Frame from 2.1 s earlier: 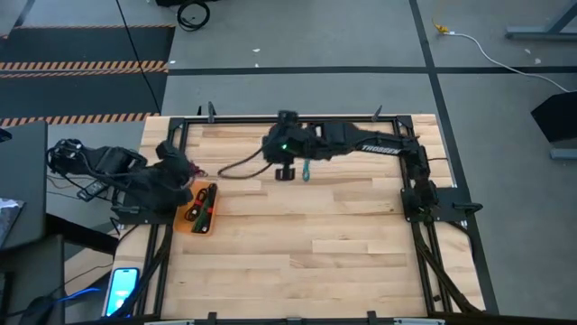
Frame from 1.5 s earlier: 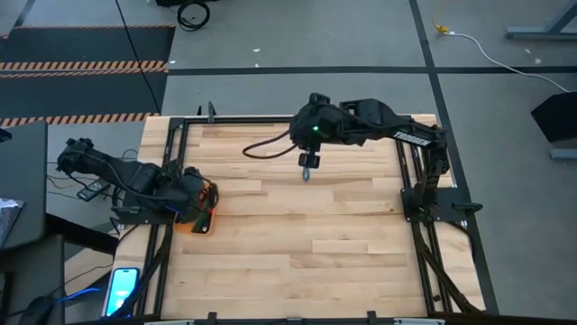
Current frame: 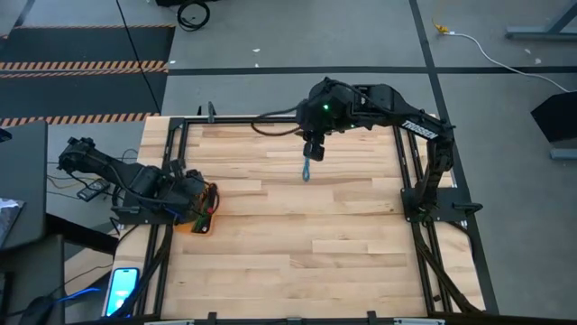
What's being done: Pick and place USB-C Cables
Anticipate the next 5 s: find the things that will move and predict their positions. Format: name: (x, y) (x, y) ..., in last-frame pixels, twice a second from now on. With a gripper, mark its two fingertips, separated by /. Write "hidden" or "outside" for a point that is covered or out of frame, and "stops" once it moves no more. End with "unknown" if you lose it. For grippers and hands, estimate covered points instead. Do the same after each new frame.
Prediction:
robot's left gripper: (197, 188)/(198, 190) (196, 189)/(196, 191) (191, 187)/(192, 195) (202, 180)/(204, 194) (219, 177)/(221, 188) (218, 185)/(220, 195) (205, 194)/(207, 204) (207, 181)/(209, 191) (208, 197)/(210, 206) (199, 209)/(201, 218) (251, 189)/(253, 199)
robot's right gripper: (297, 135)/(299, 125) (293, 126)/(295, 116) (294, 129)/(296, 118) (294, 129)/(296, 118) (294, 133)/(297, 122) (294, 134)/(296, 123) (294, 135)/(296, 124) (294, 135)/(296, 124) (293, 138)/(295, 127) (295, 140)/(297, 130) (319, 148)/(321, 138)

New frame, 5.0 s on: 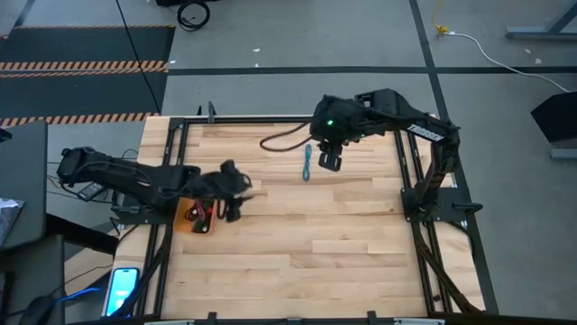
robot's left gripper: (251, 189)/(253, 199) (260, 160)/(264, 168) (266, 151)/(270, 158) (271, 146)/(274, 155) (252, 128)/(256, 138) (248, 156)/(249, 166) (243, 170)/(243, 181) (243, 178)/(242, 189) (243, 183)/(242, 194) stops
robot's right gripper: (319, 148)/(321, 138) (311, 156)/(314, 146) (319, 153)/(322, 144) (311, 153)/(314, 144) (304, 153)/(309, 147) (301, 161)/(306, 158) (306, 169)/(311, 163) (301, 168)/(310, 160) (301, 169)/(312, 161) (301, 175)/(312, 168) (305, 172)/(311, 167)

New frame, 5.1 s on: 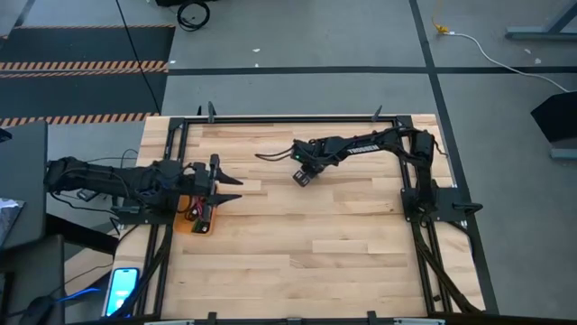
teal bundled cable: hidden hidden (277, 157) (261, 170) (257, 170) (256, 174) (255, 174) (254, 175) (245, 178) (219, 186) (192, 195)
robot's left gripper: (243, 184)/(242, 195) (243, 178)/(242, 190) (242, 169)/(243, 181) (249, 171)/(250, 183) (254, 168)/(256, 180) (254, 170)/(255, 182) (257, 167)/(257, 179) (264, 171)/(265, 180) (260, 172)/(260, 174) (230, 163)/(231, 165) (198, 179)/(199, 180)
robot's right gripper: (308, 174)/(311, 170) (308, 181)/(308, 181) (285, 163)/(285, 162) (270, 178)/(270, 178) (266, 178)/(266, 178) (265, 181)/(265, 181) (265, 184)/(265, 184) (266, 185)/(266, 184) (268, 187)/(268, 184) (271, 187)/(271, 184) (275, 187)/(275, 184)

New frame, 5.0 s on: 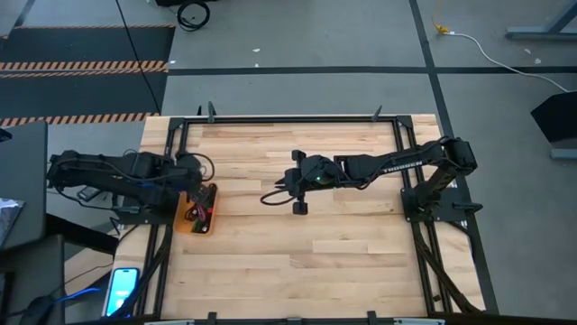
pink bundled cable: (197, 203) (197, 203) (199, 204) (198, 206) (197, 206) (197, 206) (197, 206) (197, 206) hidden hidden (256, 188)
teal bundled cable: (192, 195) (189, 207) (188, 209) (188, 211) (188, 212) (188, 212) (188, 212) (188, 212) hidden hidden hidden
orange tray: (196, 208) (196, 208) (196, 208) (196, 208) (196, 208) (196, 208) (196, 208) (197, 207) (202, 203) (211, 199) (239, 192)
robot's left gripper: (198, 179)/(199, 180) (192, 200)/(194, 201) (192, 202)/(196, 204) (196, 197)/(205, 201) (205, 197)/(212, 202) (209, 202)/(216, 207) (210, 201)/(218, 206) (210, 209)/(217, 214) (217, 210)/(221, 214) (227, 210)/(227, 210) (245, 206)/(245, 206)
robot's right gripper: (275, 187)/(275, 184) (279, 188)/(279, 185) (281, 195)/(281, 192) (281, 197)/(281, 194) (281, 197)/(281, 194) (281, 199)/(281, 196) (282, 200)/(282, 197) (283, 202)/(283, 199) (283, 203)/(283, 200) (293, 195)/(293, 192) (312, 183)/(313, 180)

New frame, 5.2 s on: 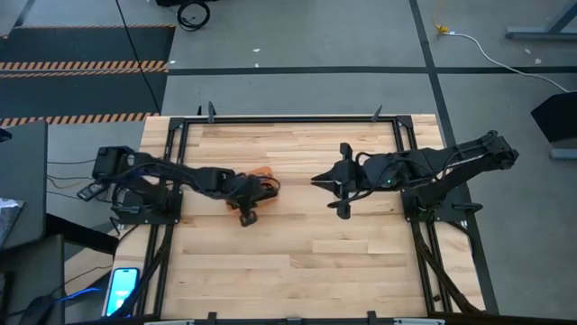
pink bundled cable: (256, 188) hidden hidden (298, 191) (298, 192) hidden hidden hidden hidden hidden hidden
orange tray: (251, 190) (281, 190) (289, 192) (291, 193) stops
robot's left gripper: (255, 206)/(255, 206) (285, 206)/(285, 206) (296, 212)/(296, 213) (295, 213)/(295, 214) (293, 213)/(293, 214) (293, 214)/(293, 215) (293, 215)/(293, 217) (293, 215)/(293, 217) (293, 212)/(293, 216) (294, 209)/(294, 219) (300, 205)/(300, 216)
robot's right gripper: (311, 183)/(312, 180) (326, 184)/(326, 180) (334, 188)/(333, 184) stops

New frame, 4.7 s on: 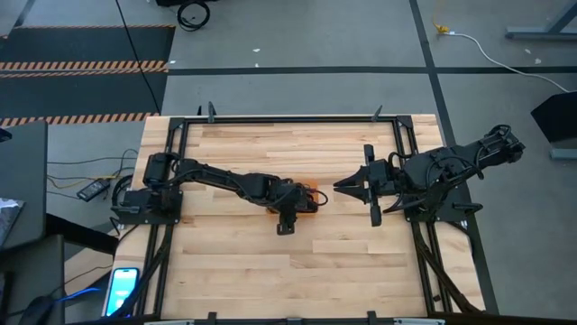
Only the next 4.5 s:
robot's left gripper: (296, 208)/(296, 219) (295, 198)/(295, 209) (282, 185)/(283, 191) (270, 197)/(270, 197) (260, 195)/(260, 195) (253, 197)/(253, 197) (255, 192)/(255, 192) (254, 196)/(254, 196) (258, 197)/(258, 197) (264, 196)/(264, 196)
robot's right gripper: (334, 189)/(333, 186) (334, 190)/(334, 186) (335, 192)/(334, 188) (321, 198)/(321, 197) (332, 197)/(332, 197) (328, 200)/(328, 200) (325, 201)/(325, 201) (323, 198)/(323, 198) (323, 201)/(323, 201) (320, 203)/(320, 203)

